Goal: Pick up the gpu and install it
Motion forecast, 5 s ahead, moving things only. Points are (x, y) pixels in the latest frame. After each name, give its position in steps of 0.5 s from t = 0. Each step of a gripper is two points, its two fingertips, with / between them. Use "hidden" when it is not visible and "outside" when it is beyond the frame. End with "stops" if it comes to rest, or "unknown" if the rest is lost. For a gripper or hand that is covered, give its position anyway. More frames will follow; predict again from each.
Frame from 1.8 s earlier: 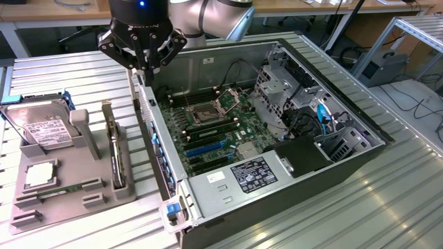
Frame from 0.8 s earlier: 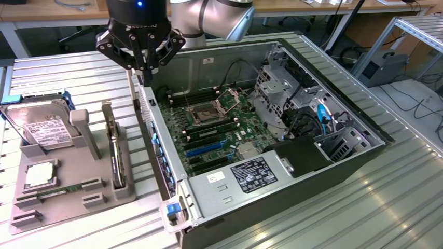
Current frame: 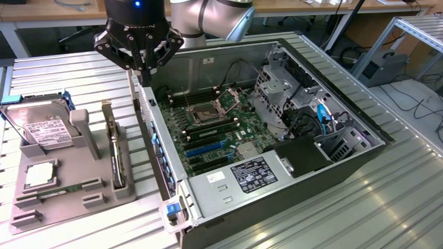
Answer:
gripper: (147, 83)/(147, 83) (146, 83)/(146, 83) (146, 84)/(145, 84) (145, 84)/(145, 84) (144, 84)/(144, 84) (144, 84)/(143, 84) (142, 84)/(141, 85) (136, 86)/(136, 86) (131, 87)/(131, 87) stops

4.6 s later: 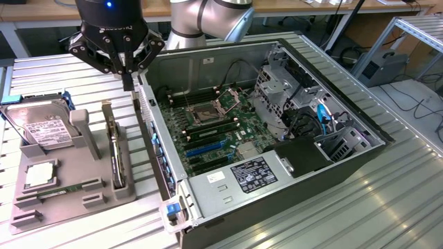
gripper: (129, 87)/(129, 87) (128, 87)/(128, 87) (127, 88)/(126, 88) (125, 88)/(125, 88) (124, 88)/(124, 88) (123, 89)/(123, 89) (122, 89)/(122, 89) stops

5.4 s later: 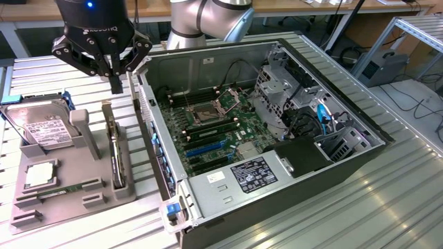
gripper: (118, 90)/(117, 90) (116, 90)/(116, 90) (115, 91)/(114, 91) (114, 91)/(114, 91) (114, 91)/(114, 91) (114, 91)/(113, 91) (113, 92)/(113, 92) (111, 94)/(111, 94) (108, 96)/(107, 96) (104, 98)/(103, 98) (100, 100)/(99, 100)

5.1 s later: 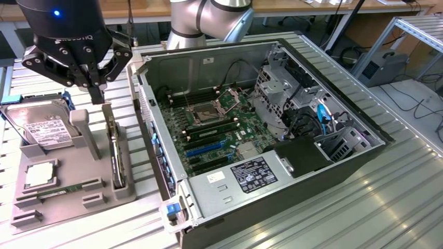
gripper: (99, 100)/(99, 100) (96, 102)/(96, 102) (92, 104)/(91, 104) (88, 106)/(87, 106) (81, 110)/(81, 110) (74, 113)/(74, 113) (69, 116)/(68, 117) (69, 120)/(68, 120) stops

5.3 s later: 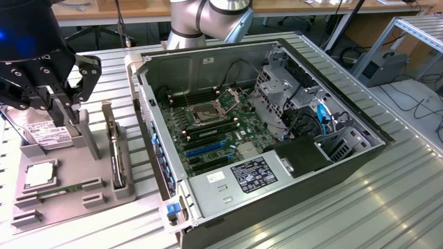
gripper: (72, 120)/(65, 121) (81, 118)/(56, 122) (83, 118)/(53, 123) (83, 118)/(53, 123) (84, 120)/(54, 125) (85, 120)/(55, 125) (85, 121)/(55, 126) stops

